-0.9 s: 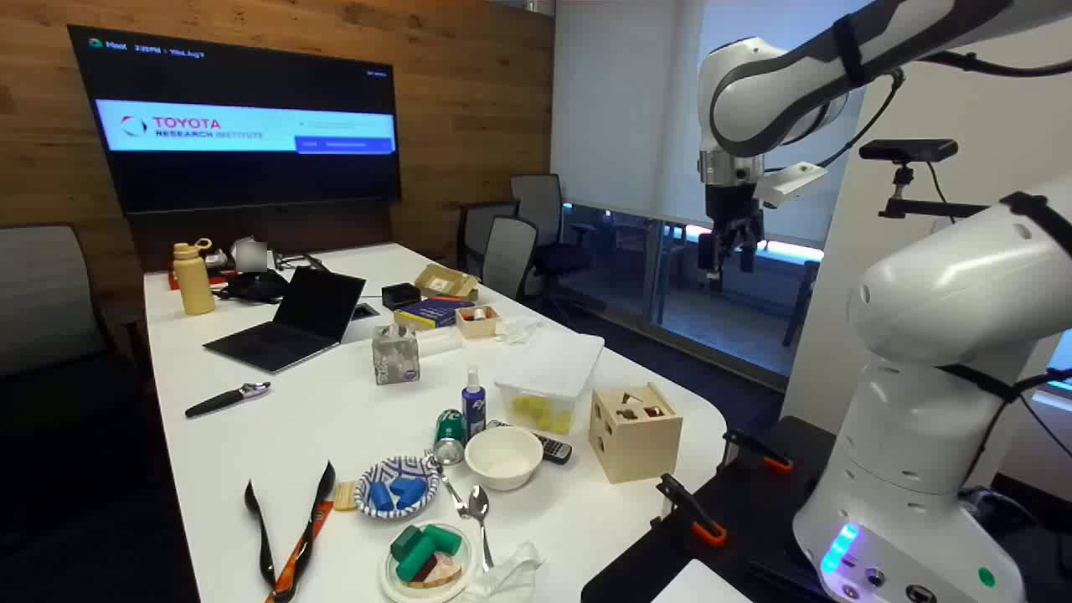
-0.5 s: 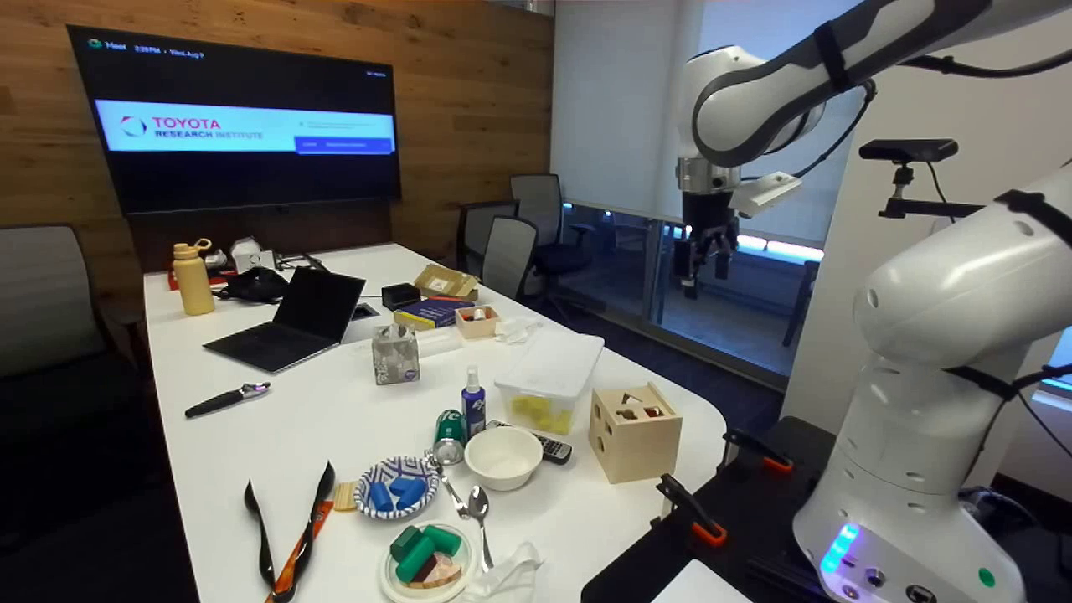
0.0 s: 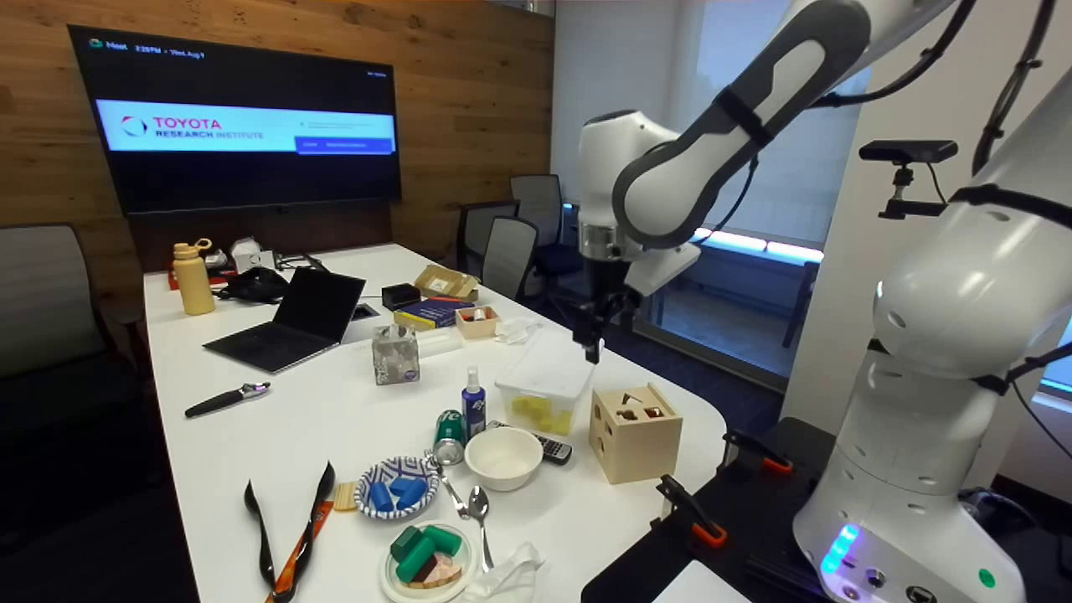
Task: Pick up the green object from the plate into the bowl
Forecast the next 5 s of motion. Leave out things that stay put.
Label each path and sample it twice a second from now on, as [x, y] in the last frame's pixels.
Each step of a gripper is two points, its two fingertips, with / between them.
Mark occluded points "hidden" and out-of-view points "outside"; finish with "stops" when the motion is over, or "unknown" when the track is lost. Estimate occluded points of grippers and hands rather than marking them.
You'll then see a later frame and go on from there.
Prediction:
gripper: [624, 333]/[594, 357] [549, 430]/[508, 462] [483, 520]/[436, 560] [429, 588]/outside [401, 553]/outside [429, 514]/[385, 561] [456, 522]/[409, 562] [454, 526]/[403, 552] [441, 536]/[387, 556] stops

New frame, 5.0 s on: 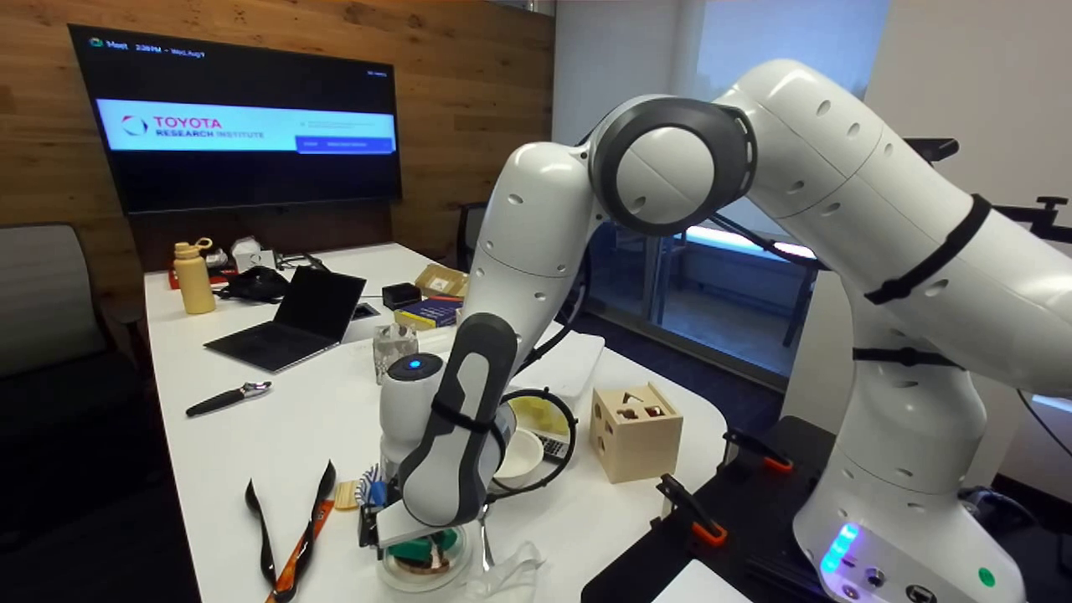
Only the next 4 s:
green cylinder block: [410, 549] [404, 553] [397, 553] [403, 544] [430, 492] [480, 450] [496, 447] [494, 456] [492, 462]
gripper: [436, 533]/[382, 550] [422, 542]/[378, 556] [402, 541]/[382, 548] [408, 537]/[388, 544] [434, 486]/[415, 493] [489, 435]/[472, 440] [515, 441]/[499, 446] [528, 439]/[498, 448] [515, 434]/[471, 449]

